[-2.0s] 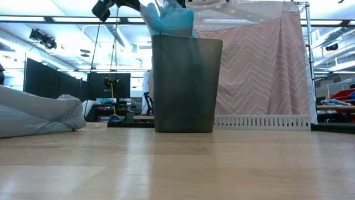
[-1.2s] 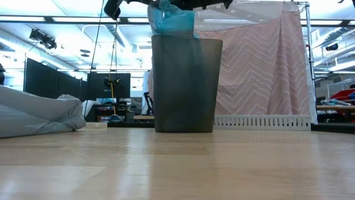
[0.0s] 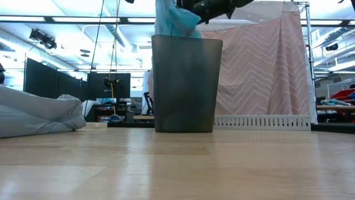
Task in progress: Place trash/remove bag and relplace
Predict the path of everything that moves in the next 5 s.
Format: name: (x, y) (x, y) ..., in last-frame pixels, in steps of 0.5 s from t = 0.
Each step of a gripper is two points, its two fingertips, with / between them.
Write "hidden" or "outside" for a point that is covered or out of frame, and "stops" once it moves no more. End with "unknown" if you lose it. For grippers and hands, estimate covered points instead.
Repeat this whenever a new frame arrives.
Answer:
robot's right gripper: (159, 30)/(159, 30) (165, 17)/(165, 17) (164, 1)/(164, 1) outside outside outside outside (168, 5)/(168, 5) (169, 3)/(169, 3) outside outside

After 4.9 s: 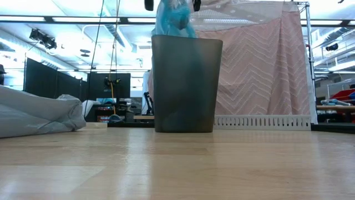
blue trash bag: (180, 61) (182, 61) (183, 60) (183, 60) (183, 59) (183, 59) (183, 58) stops
robot's left gripper: outside outside outside outside outside outside outside outside outside (195, 4)/(195, 4) (196, 7)/(196, 7)
robot's right gripper: outside outside (171, 5)/(171, 5) outside outside outside outside outside outside outside outside

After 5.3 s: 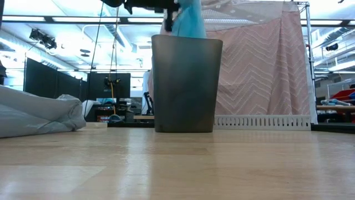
blue trash bag: (186, 57) (186, 57) (187, 57) (189, 57) (189, 55) (194, 44) (203, 28) (212, 12) (227, 14) (243, 35) (258, 59)
robot's left gripper: (197, 1)/(197, 1) outside outside outside outside outside outside outside outside outside outside

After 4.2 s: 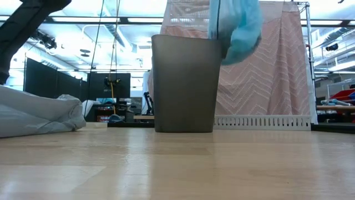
blue trash bag: (235, 20) (249, 44) (264, 69) (278, 85) (285, 87) (288, 88) (290, 89) (294, 89) (299, 92) (300, 97) (302, 102)
dark gray trash bin: (186, 83) (186, 83) (186, 83) (186, 83) (179, 83) (166, 84) (163, 84) stops
robot's left gripper: outside outside outside (271, 8)/(271, 7) (262, 40)/(262, 40) (248, 61)/(249, 61) (245, 65)/(246, 64) (251, 56)/(251, 55) (258, 42)/(260, 38) (247, 55)/(249, 51) (242, 9)/(242, 8)
robot's right gripper: outside outside outside (264, 8)/(264, 8) (277, 40)/(277, 40) (293, 65)/(293, 65) (275, 69)/(282, 68) (270, 69)/(282, 70) (264, 69)/(276, 70) (257, 68)/(268, 69) (238, 60)/(246, 64)

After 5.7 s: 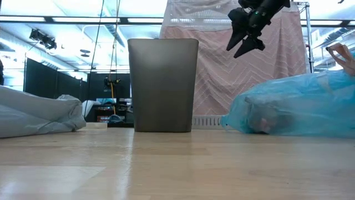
white trash bag: (33, 113) (33, 113) (35, 113) (35, 114) (36, 114) (34, 107) (77, 58) (98, 37) (110, 24) (130, 21) (139, 22)
robot's right gripper: (227, 51)/(234, 57) (226, 49)/(232, 56) (224, 48)/(231, 55) (221, 44)/(229, 54) (220, 43)/(228, 53) (222, 46)/(229, 53) (222, 46)/(229, 54) (211, 33)/(217, 43) outside outside outside

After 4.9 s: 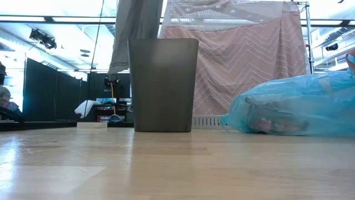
white trash bag: (139, 22) (141, 22) (144, 20) (140, 20) (140, 21) (142, 22) (143, 22) (146, 22) (164, 17) (177, 12) (172, 16)

